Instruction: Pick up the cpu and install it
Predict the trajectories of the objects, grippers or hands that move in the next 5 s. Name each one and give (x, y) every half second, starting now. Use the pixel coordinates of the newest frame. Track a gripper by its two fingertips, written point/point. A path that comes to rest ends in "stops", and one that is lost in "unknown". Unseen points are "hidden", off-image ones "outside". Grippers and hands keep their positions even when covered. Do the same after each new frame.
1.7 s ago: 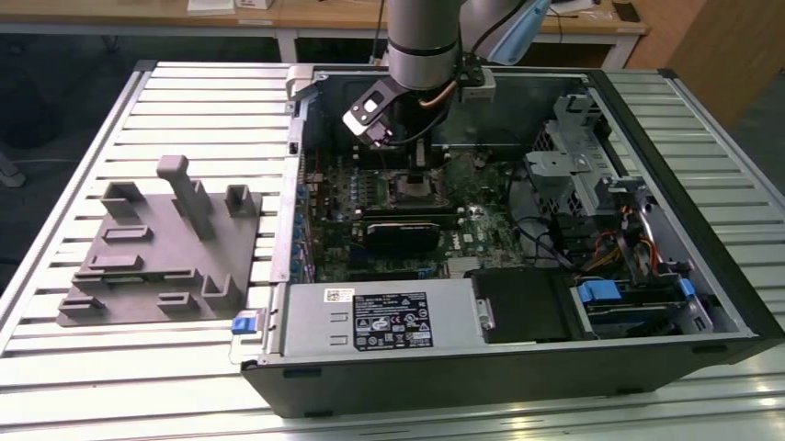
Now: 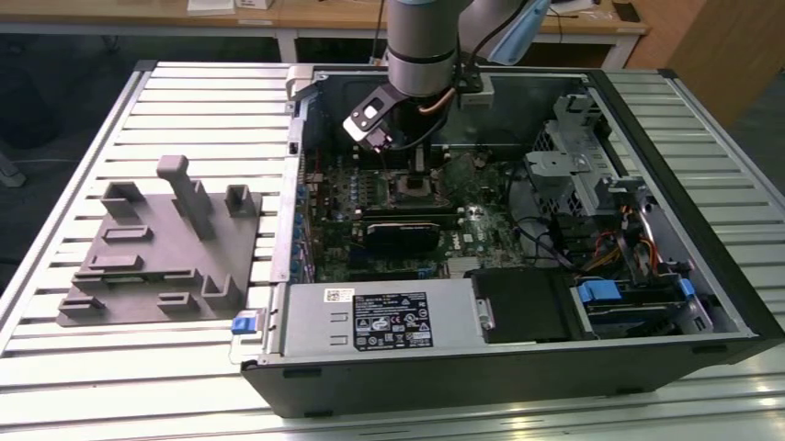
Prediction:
gripper: (415, 191)/(415, 191) (415, 192)/(415, 192) (415, 192)/(415, 192) (415, 192)/(415, 192) (415, 191)/(415, 191) (416, 188)/(416, 187) (416, 184)/(416, 183) (417, 179)/(417, 179) (418, 172)/(418, 172) stops

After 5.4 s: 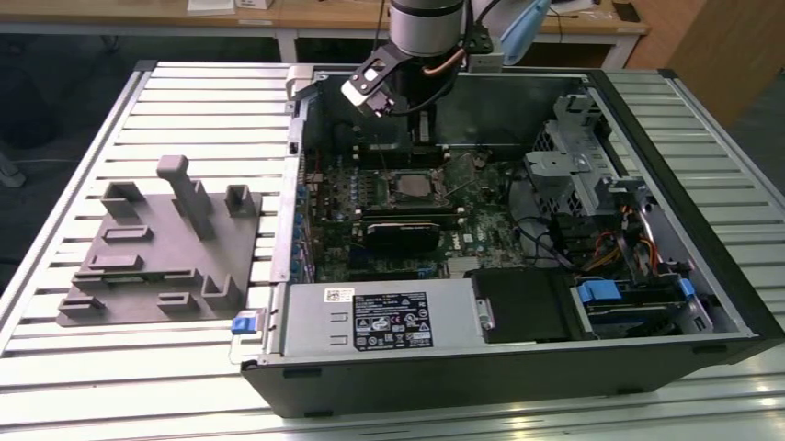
gripper: (418, 169)/(418, 168) (418, 167)/(418, 167) (419, 164)/(419, 163) (419, 160)/(419, 160) (420, 156)/(420, 156) (420, 153)/(420, 153) (421, 150)/(421, 150) (421, 149)/(421, 149) (423, 149)/(423, 149) (429, 149)/(429, 149) (434, 149)/(434, 149)

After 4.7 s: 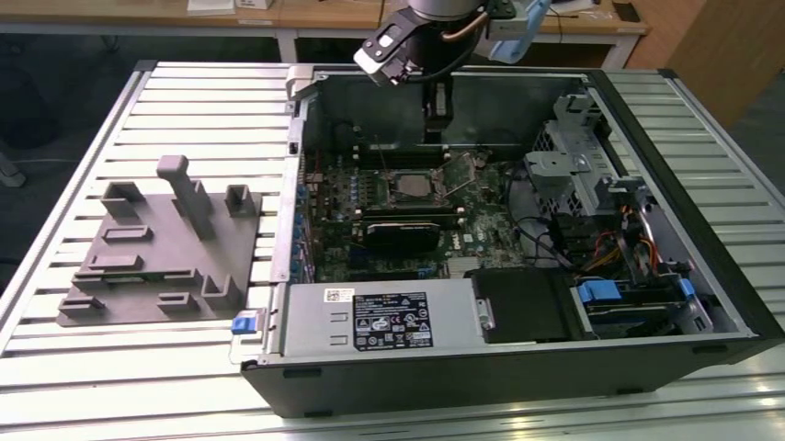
gripper: (431, 149)/(431, 149) (436, 149)/(436, 149) (444, 149)/(443, 148) (454, 148)/(454, 148) (465, 149)/(465, 148) (474, 151)/(474, 151) (478, 155)/(478, 155) (483, 159)/(483, 159) (487, 163)/(487, 163) (487, 167)/(487, 167) (486, 171)/(486, 171)

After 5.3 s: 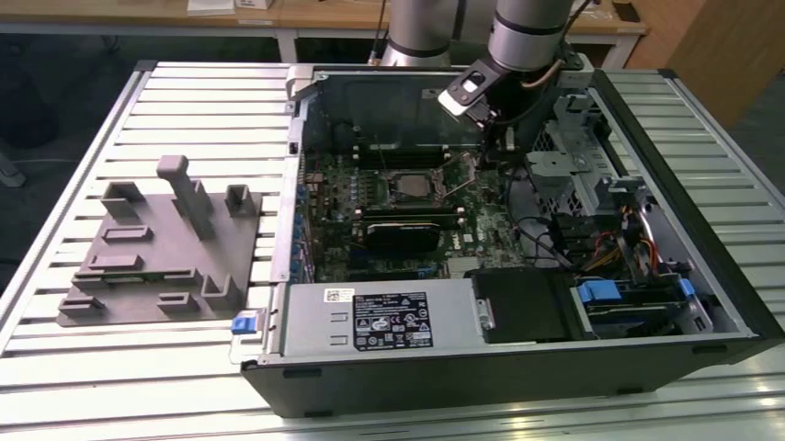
metal cpu socket cover: (456, 174) (456, 174) (456, 174) (456, 174) (456, 174) (452, 172) (448, 170) (443, 169) (438, 169) (429, 172) (422, 176)
gripper: (485, 174)/(485, 174) (485, 175)/(485, 175) (485, 175)/(485, 175) (483, 175)/(482, 175) (478, 175)/(478, 175) (472, 175)/(472, 175) (465, 176)/(465, 175) (459, 176)/(459, 176) (453, 176)/(453, 176) (447, 176)/(447, 176) (443, 176)/(443, 176)

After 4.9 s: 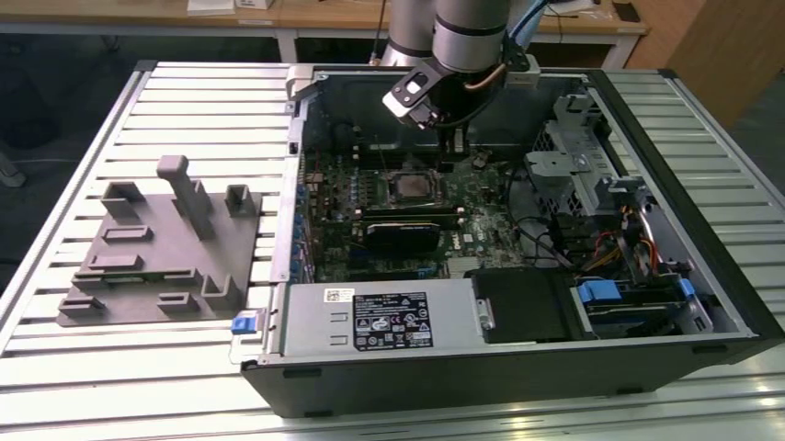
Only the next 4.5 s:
gripper: (444, 176)/(444, 176) (440, 177)/(440, 176) (438, 177)/(438, 177) (436, 178)/(436, 178) (433, 179)/(433, 179) stops

